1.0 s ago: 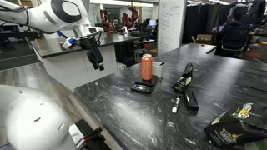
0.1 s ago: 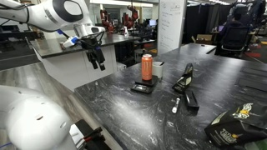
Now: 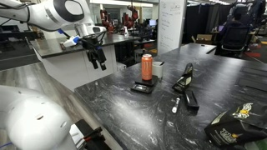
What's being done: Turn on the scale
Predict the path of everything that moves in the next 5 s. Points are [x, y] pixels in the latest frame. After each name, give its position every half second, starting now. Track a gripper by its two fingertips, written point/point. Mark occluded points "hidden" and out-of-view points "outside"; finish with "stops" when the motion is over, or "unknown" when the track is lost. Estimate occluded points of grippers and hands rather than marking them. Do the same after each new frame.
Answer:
robot gripper: [96, 68]/[104, 70] [105, 71]/[118, 72] [113, 77]/[126, 77] [122, 80]/[129, 80] [127, 83]/[128, 83] [128, 83]/[129, 83] [130, 82]/[132, 82] [132, 82]/[133, 82] [133, 84]/[134, 84] [134, 85]/[135, 85] [135, 87]/[136, 87]

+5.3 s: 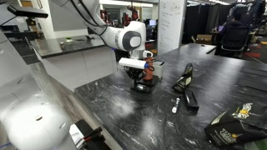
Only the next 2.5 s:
robot gripper: [135, 87]/[136, 87] [134, 86]/[135, 86] [134, 86]/[135, 86] [135, 85]/[136, 85] [134, 84]/[135, 84] [128, 80]/[129, 80]

